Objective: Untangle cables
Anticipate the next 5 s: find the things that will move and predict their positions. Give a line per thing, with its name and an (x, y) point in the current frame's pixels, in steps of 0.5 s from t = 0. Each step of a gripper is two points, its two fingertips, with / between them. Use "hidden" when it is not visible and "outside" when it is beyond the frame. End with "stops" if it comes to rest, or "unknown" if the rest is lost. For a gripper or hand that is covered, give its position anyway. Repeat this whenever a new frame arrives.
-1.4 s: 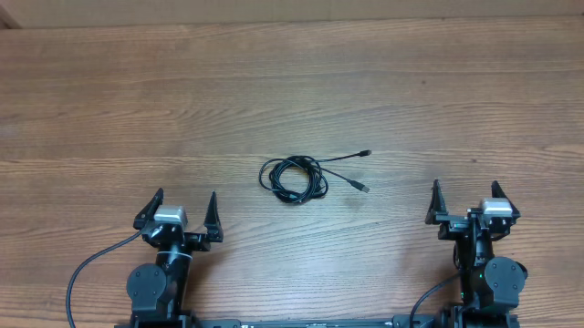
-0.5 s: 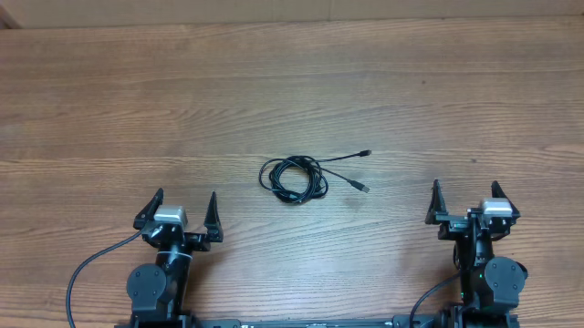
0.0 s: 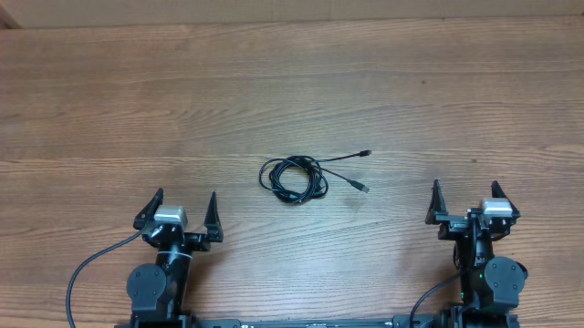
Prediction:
robot's left gripper: (164, 191)/(212, 194) (164, 191)/(212, 194) (164, 191)/(212, 194) (164, 191)/(212, 194) (164, 191)/(212, 194) (174, 191)/(219, 195) (183, 191)/(228, 199) (197, 191)/(239, 201) (205, 198)/(245, 201) (213, 218)/(249, 213) (216, 226)/(250, 216)

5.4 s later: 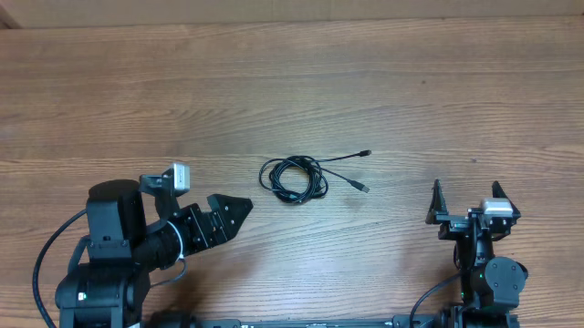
black cable bundle: (303, 179) (303, 179) (303, 179) (303, 179) (304, 180) (303, 185) (290, 209) (281, 222) (290, 212) stops
robot's left gripper: (217, 216)/(248, 201) (221, 216)/(247, 193) (247, 218)/(284, 194) (259, 199)/(286, 177) (261, 204)/(284, 186) (279, 192)/(280, 192) (266, 221)/(267, 220) (246, 231)/(247, 230) (262, 234)/(268, 220) (248, 236)/(281, 210) (230, 209)/(269, 193)

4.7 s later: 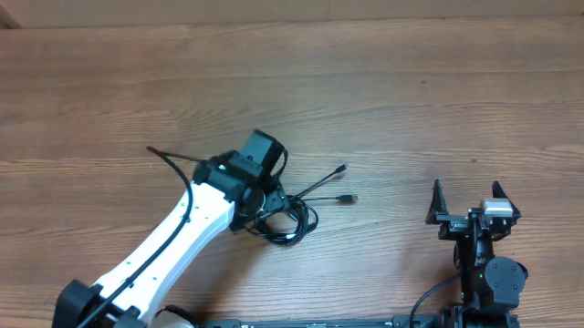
robot's left gripper: (246, 216)/(277, 202) (198, 229)/(241, 203) (247, 226)/(257, 215) (264, 241)/(265, 240) (255, 216)/(260, 212) (261, 250)/(275, 236) (264, 256)/(277, 239) (251, 254)/(269, 230) (246, 250)/(260, 228) (254, 244)/(262, 229) (244, 232)/(245, 232)

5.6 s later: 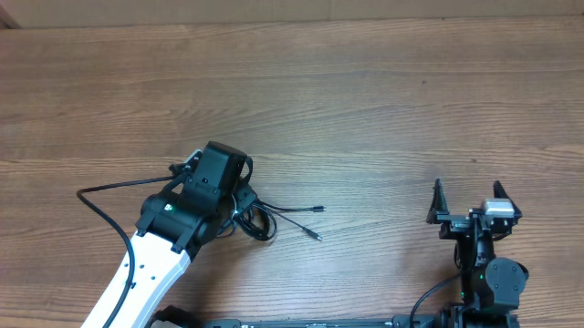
black cable bundle: (257, 217) (270, 208) (283, 199) (300, 192) (334, 198) (335, 214) (333, 215) (329, 220) (327, 223) (328, 225) (329, 228)
robot's left gripper: (238, 197)/(238, 196) (240, 197)/(240, 197) (269, 185)/(269, 185) (299, 170)/(299, 170) (333, 168)/(333, 168) (342, 184)/(342, 184) (342, 184)/(342, 184) (315, 176)/(315, 176) (272, 187)/(273, 187) (267, 186)/(271, 184) (252, 192)/(284, 178)
robot's right gripper: (441, 181)/(494, 182) (386, 215)/(401, 202) (389, 218)/(396, 207) (382, 205)/(399, 205) (359, 227)/(378, 203) (357, 208)/(368, 192) (350, 214)/(353, 196) (350, 221)/(350, 221) stops

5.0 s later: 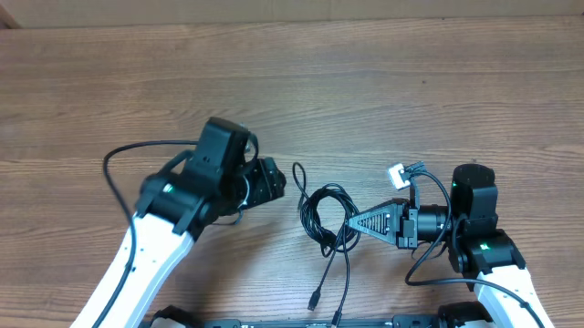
robot's left gripper: (252, 192)/(284, 178) (252, 182)/(281, 148) (277, 189)/(299, 161) (292, 188)/(308, 171) (299, 180)/(309, 168) (301, 177)/(307, 171) (303, 174)/(303, 173) (308, 164)/(308, 164) (323, 181)/(323, 181) (316, 186)/(317, 186) (318, 193)/(319, 193)
robot's right gripper: (350, 222)/(350, 222) (350, 223)/(350, 223) (350, 225)/(350, 225) (350, 225)/(350, 225) (350, 225)/(350, 225) (350, 225)/(350, 225) (350, 225)/(350, 225) (351, 226)/(351, 226) (354, 210)/(354, 210) stops

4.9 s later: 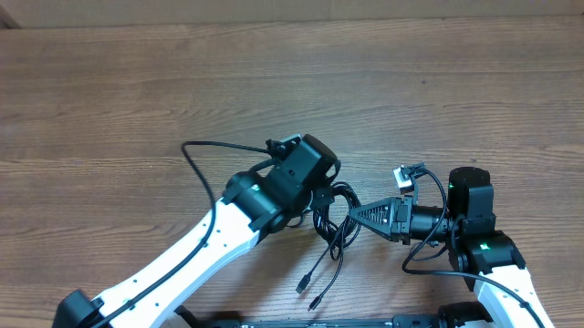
black cable bundle: (335, 224) (338, 224) (337, 215) (326, 203) (304, 206) (295, 217) (297, 218) (299, 218) (303, 219) (281, 208) (265, 212)
robot's left gripper: (317, 190)/(317, 189) (309, 206)/(330, 197) (249, 192)/(279, 169) (217, 224)/(249, 206) (227, 224)/(256, 208) (259, 226)/(279, 220) (273, 215)/(289, 213) (278, 205)/(292, 203) (308, 206)/(309, 206) (275, 206)/(276, 205) (268, 214)/(269, 212)
robot's right gripper: (352, 215)/(352, 215) (352, 214)/(352, 214) (352, 206)/(352, 206) (352, 191)/(352, 191) (314, 213)/(314, 213) (313, 211)/(313, 211) (312, 209)/(312, 209) (312, 208)/(312, 208) (311, 206)/(311, 206) (312, 217)/(315, 216) (305, 230)/(311, 221)

